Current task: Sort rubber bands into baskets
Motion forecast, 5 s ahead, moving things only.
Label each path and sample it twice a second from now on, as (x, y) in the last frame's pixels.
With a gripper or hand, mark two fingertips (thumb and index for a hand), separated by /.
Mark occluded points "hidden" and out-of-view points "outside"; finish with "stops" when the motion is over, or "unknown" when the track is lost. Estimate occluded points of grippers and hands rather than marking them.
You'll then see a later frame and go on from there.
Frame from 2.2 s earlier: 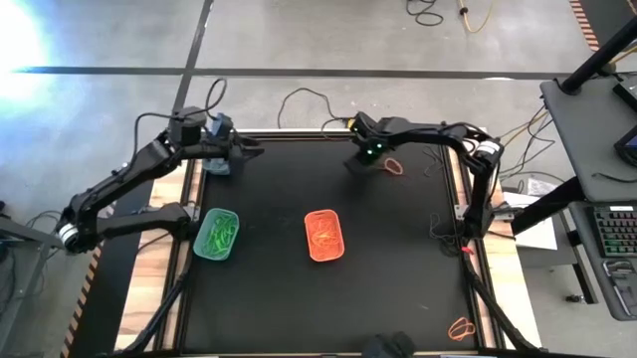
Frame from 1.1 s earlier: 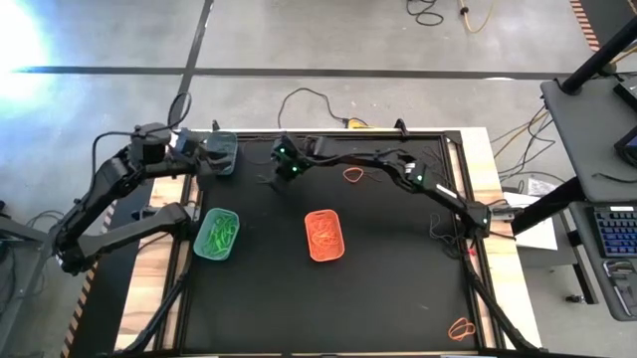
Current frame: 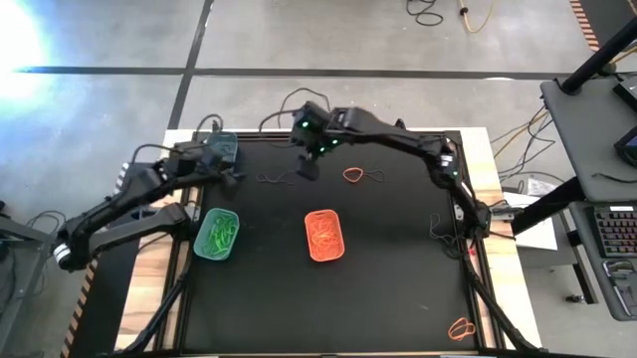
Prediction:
black rubber band: (275, 179) (275, 179) (277, 178) (279, 178) (257, 162) (238, 150) (229, 153) (223, 156) stops
left gripper: (245, 177)/(240, 170) (265, 183)/(259, 170) (272, 183)/(268, 174) (280, 183)/(278, 177) (259, 162)/(257, 158) (240, 146)/(238, 143) (233, 148)/(230, 145) (229, 150)/(223, 146) (231, 149)/(221, 144) (244, 161)/(237, 154) (273, 193)/(271, 182)
right gripper: (297, 159)/(293, 145) (301, 151)/(302, 137) (311, 158)/(311, 144) (321, 165)/(320, 150) (343, 149)/(343, 134) (365, 137)/(366, 122) (389, 139)/(391, 124) (404, 142)/(407, 127) (399, 155)/(400, 140) (383, 172)/(382, 157) (370, 178)/(370, 163)

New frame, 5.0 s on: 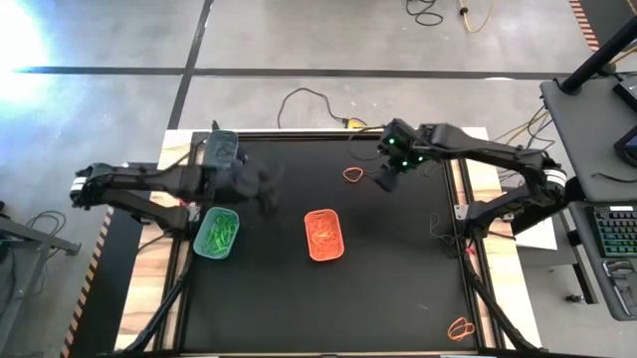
black rubber band: (372, 175) (372, 175) (372, 176) (371, 176) (380, 176) (384, 182) (352, 179) (320, 182) (303, 188) stops
orange rubber band: (353, 174) (353, 174) (353, 174) (353, 174) (371, 174) (373, 182) stops
left gripper: (273, 193)/(271, 182) (275, 198)/(273, 188) (278, 202)/(275, 195) (281, 207)/(278, 201) (276, 182)/(273, 172) (283, 162)/(273, 146) (274, 157)/(264, 140) (273, 163)/(264, 147) (279, 169)/(271, 154) (286, 183)/(283, 168) (292, 195)/(292, 179)
right gripper: (370, 178)/(370, 163) (370, 178)/(370, 166) (370, 177)/(370, 170) (369, 177)/(369, 173) (381, 176)/(381, 172) (381, 182)/(381, 178) (350, 176)/(350, 172) (319, 180)/(319, 176) (306, 186)/(305, 181) (318, 180)/(315, 170) (327, 179)/(324, 166)

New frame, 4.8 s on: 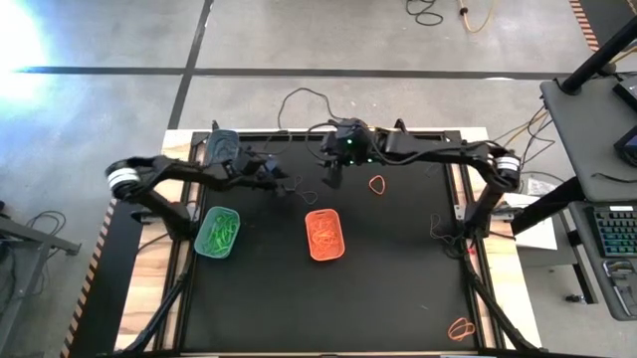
black rubber band: (301, 191) (301, 193) (302, 192) (287, 180) (254, 154) (231, 152) (223, 154) stops
left gripper: (290, 192)/(290, 176) (295, 199)/(296, 183) (297, 195)/(298, 188) (284, 180)/(284, 176) (256, 150)/(254, 147) (235, 147)/(231, 144) (230, 151)/(222, 147) (233, 152)/(221, 145) (273, 162)/(267, 150) (270, 206)/(269, 196) (278, 216)/(279, 208)
right gripper: (324, 177)/(320, 164) (331, 182)/(329, 168) (336, 177)/(335, 163) (359, 167)/(357, 152) (373, 164)/(370, 148) (375, 159)/(371, 145) (376, 153)/(379, 143) (380, 179)/(382, 165) (373, 174)/(376, 160) (387, 152)/(390, 140) (415, 157)/(422, 146)

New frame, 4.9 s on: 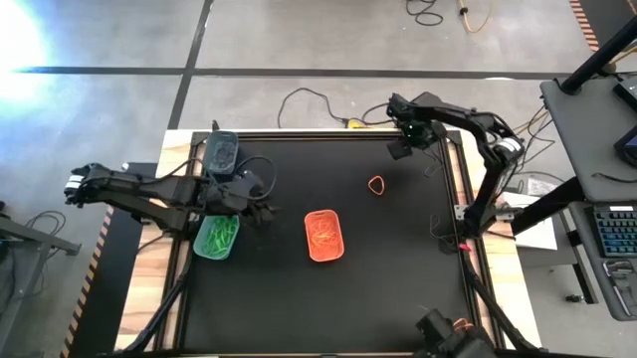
black rubber band: (433, 161) (433, 161) (431, 164) (429, 165) (407, 170) (363, 173) (315, 184) (303, 188) stops
left gripper: (278, 216)/(279, 208) (279, 216)/(282, 208) (276, 214)/(280, 206) (282, 216)/(288, 207) (265, 203)/(269, 192) (247, 189)/(251, 179) (244, 200)/(246, 191) (242, 217)/(246, 209) (254, 218)/(258, 209) (281, 200)/(280, 186) (292, 197)/(292, 186)
right gripper: (412, 154)/(419, 143) (427, 169)/(432, 156) (428, 170)/(432, 162) (427, 168)/(429, 164) (405, 170)/(407, 167) (361, 172)/(362, 169) (312, 183)/(313, 179) (301, 189)/(301, 182) (302, 185)/(302, 174) (302, 177)/(300, 165) (314, 174)/(312, 161)

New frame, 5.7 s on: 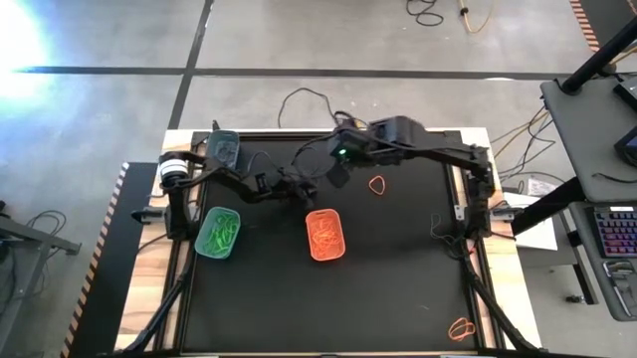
black rubber band: (306, 188) (287, 181) (247, 163) (224, 154) (223, 156) (223, 156) (223, 156) hidden hidden hidden (223, 156)
left gripper: (308, 194)/(308, 187) (289, 182)/(289, 178) (250, 160)/(249, 156) (228, 149)/(225, 146) (227, 153)/(224, 150) (229, 155)/(220, 150) (231, 154)/(221, 148) (258, 168)/(253, 157) (276, 202)/(277, 191) (288, 239)/(293, 227) (299, 271)/(308, 259)
right gripper: (329, 170)/(328, 156) (354, 160)/(353, 146) (361, 161)/(360, 147) (362, 167)/(362, 153) (365, 177)/(366, 163) (368, 185)/(369, 171) (376, 196)/(376, 182) (369, 203)/(368, 190) (389, 241)/(385, 229) (420, 291)/(415, 280) (448, 334)/(442, 325)

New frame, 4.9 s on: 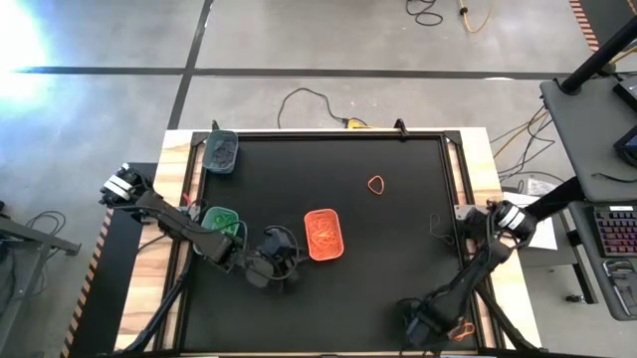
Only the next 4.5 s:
orange rubber band: (461, 329) (461, 329) (461, 329) hidden hidden hidden hidden hidden (371, 212) (370, 212)
left gripper: (299, 271)/(308, 259) (299, 271)/(308, 259) (299, 271)/(309, 259) (296, 264)/(302, 252) (293, 249)/(290, 239) (289, 259)/(286, 249) (289, 261)/(286, 251) (283, 256)/(279, 245) (277, 249)/(273, 238) (279, 245)/(274, 235)
right gripper: (448, 334)/(441, 324) (452, 333)/(448, 327) (455, 332)/(452, 329) (420, 319)/(417, 315) (361, 284)/(358, 280) (360, 235)/(358, 231) (364, 218)/(363, 214) (370, 213)/(369, 209) stops
hand on the left: outside outside outside outside outside outside outside outside (99, 36)/(104, 31) (140, 9)/(147, 3)
hand on the right: outside outside outside outside outside outside (20, 186)/(31, 177) (72, 124)/(79, 122) (140, 85)/(148, 93) (164, 63)/(173, 72)

